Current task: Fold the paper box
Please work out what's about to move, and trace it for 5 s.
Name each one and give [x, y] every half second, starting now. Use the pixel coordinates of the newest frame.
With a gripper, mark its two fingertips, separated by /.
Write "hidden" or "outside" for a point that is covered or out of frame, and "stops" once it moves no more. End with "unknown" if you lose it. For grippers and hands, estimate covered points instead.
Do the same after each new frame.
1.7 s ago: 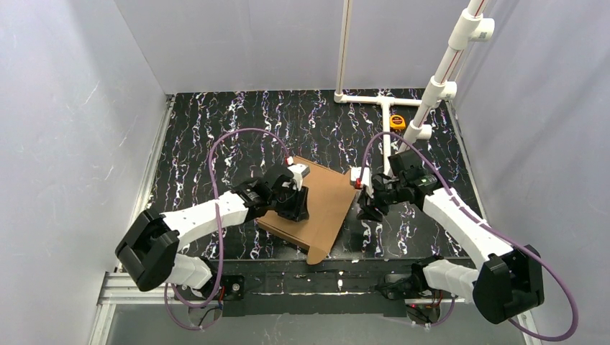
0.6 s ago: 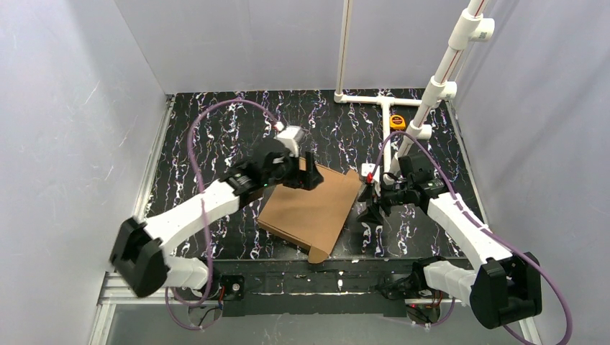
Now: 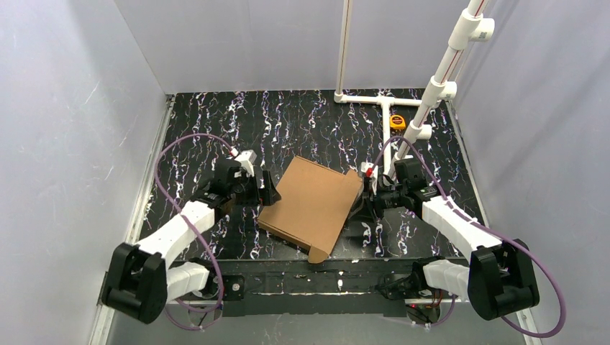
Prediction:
brown cardboard box: [310, 207] [310, 207] [310, 207] [310, 207] [310, 207] [317, 195] [323, 185] [326, 181] [326, 181] [323, 180] [308, 171]
robot's left gripper: [258, 196]/[280, 197] [256, 193]/[277, 192] [255, 202]/[274, 197] [256, 206]/[260, 204] [271, 236]/[271, 236] [276, 218]/[276, 218] [273, 177]/[273, 177] [265, 209]/[269, 207] [269, 214]/[275, 210] [276, 199]/[282, 195] [255, 158]/[261, 154]
robot's right gripper: [349, 218]/[350, 210] [358, 225]/[358, 207] [352, 230]/[352, 211] [349, 225]/[352, 210] [349, 223]/[353, 208] [351, 228]/[354, 212] [361, 231]/[357, 207] [346, 169]/[346, 169] [365, 151]/[365, 151] [359, 165]/[359, 165] [339, 162]/[339, 162]

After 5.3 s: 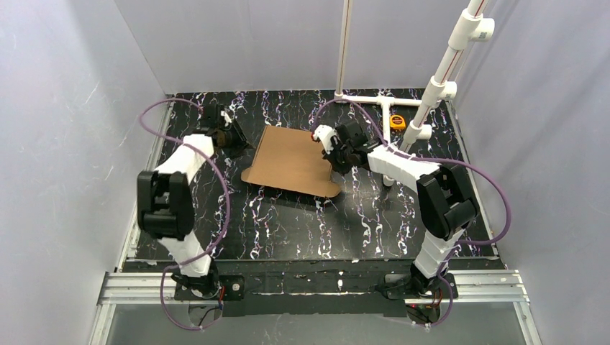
brown cardboard box: [294, 163] [294, 163] [294, 163] [294, 163] [294, 163] [293, 162] [290, 165] [287, 168] [284, 171] [282, 174] [280, 176]
robot's left gripper: [246, 151]/[253, 147] [241, 196]/[252, 182] [264, 201]/[272, 188] [275, 191]/[279, 181] [276, 186]/[279, 178] [276, 180]/[279, 174] [279, 171]/[279, 171] [272, 178]/[272, 178] [265, 186]/[265, 186] [263, 190]/[263, 190] [263, 192]/[263, 192]
robot's right gripper: [335, 168]/[335, 168] [339, 173]/[341, 169] [338, 176]/[340, 171] [338, 177]/[340, 172] [338, 177]/[340, 172] [338, 179]/[340, 174] [338, 180]/[341, 173] [328, 169]/[340, 151] [310, 152]/[327, 144] [305, 154]/[318, 151] [308, 157]/[321, 151]

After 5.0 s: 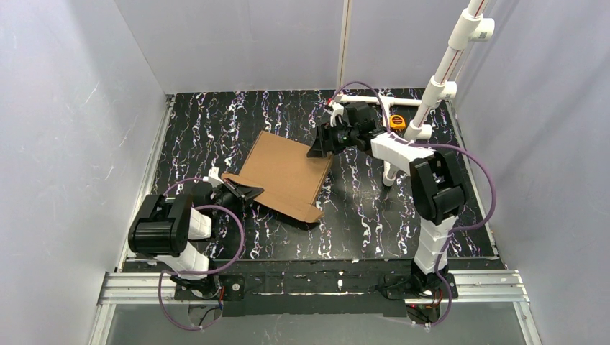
robot's left gripper: [263, 191]/[263, 191] [262, 193]/[262, 193] [262, 193]/[262, 193] [261, 194]/[261, 194] [261, 195]/[261, 195] [260, 195]/[260, 195] [260, 195]/[260, 195] [260, 196]/[260, 196] [261, 198]/[261, 198] [260, 200]/[261, 198] [255, 201]/[260, 192]
robot's right gripper: [307, 154]/[319, 150] [308, 160]/[323, 153] [309, 162]/[326, 156] [308, 164]/[324, 159] [309, 164]/[325, 159] [312, 164]/[328, 162] [317, 163]/[334, 166] [316, 164]/[331, 169] [312, 165]/[324, 171] [312, 166]/[321, 168] [312, 160]/[321, 161]

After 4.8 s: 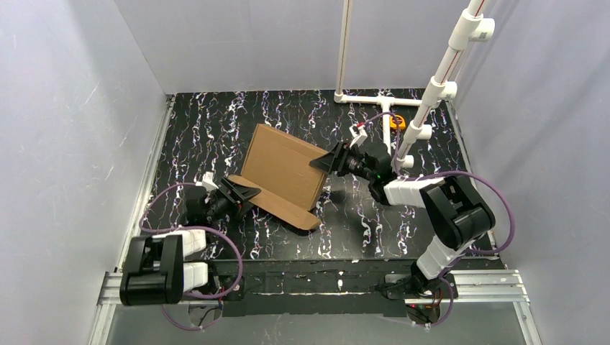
brown cardboard box: [281, 175] [288, 159] [300, 140] [312, 124] [319, 127] [321, 159] [320, 173] [319, 176] [319, 177] [315, 178] [307, 179]
robot's left gripper: [255, 201]/[260, 192] [247, 202]/[253, 193] [245, 204]/[252, 194] [245, 206]/[252, 197] [244, 206]/[252, 196] [241, 205]/[249, 195] [237, 207]/[248, 194] [244, 204]/[253, 194] [269, 208]/[270, 207] [279, 193]/[279, 193] [266, 152]/[266, 152]
robot's right gripper: [312, 161]/[321, 161] [310, 146]/[320, 144] [315, 126]/[330, 118] [330, 103]/[346, 90] [315, 142]/[323, 124] [311, 186]/[314, 166] [282, 238]/[280, 212] [318, 201]/[322, 172] [359, 171]/[359, 171] [346, 190]/[346, 190] [305, 224]/[305, 224]

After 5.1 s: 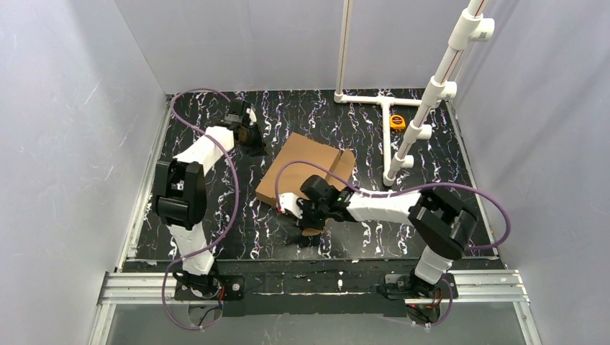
robot's left gripper: [266, 153]/[267, 153] [226, 160]/[248, 154] [254, 210]/[268, 201] [274, 224]/[284, 221] [290, 225]/[300, 237] [304, 232]/[305, 244] [305, 231]/[305, 237] [309, 232]/[309, 232] [311, 227]/[311, 227] [314, 228]/[314, 228] [317, 224]/[317, 224]
robot's right gripper: [305, 224]/[305, 224] [318, 202]/[318, 191] [341, 249]/[327, 224] [332, 242]/[322, 219] [337, 236]/[326, 214] [344, 229]/[334, 206] [349, 224]/[341, 201] [350, 224]/[343, 200] [352, 227]/[343, 200] [350, 233]/[342, 209] [341, 232]/[333, 211]

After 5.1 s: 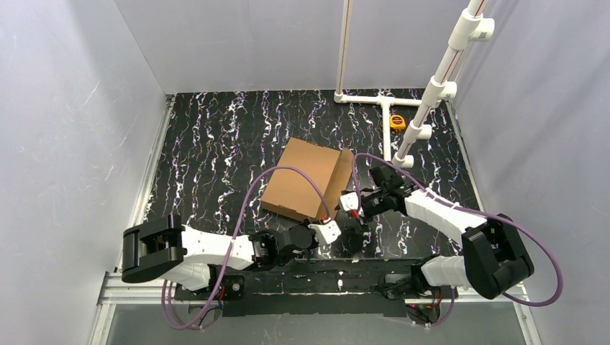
robot's left gripper: [316, 224]/[316, 224] [319, 223]/[319, 223] [319, 221]/[319, 221] [320, 221]/[320, 221] [310, 214]/[322, 229] [300, 227]/[309, 241] [315, 228]/[322, 240] [321, 231]/[323, 234] [324, 232]/[324, 232] [326, 231]/[326, 231] [316, 219]/[327, 234]
robot's right gripper: [343, 233]/[335, 211] [332, 233]/[326, 214] [327, 227]/[324, 215] [325, 224]/[323, 217] [325, 222]/[325, 222] [328, 228]/[328, 228] [329, 230]/[329, 230] stops

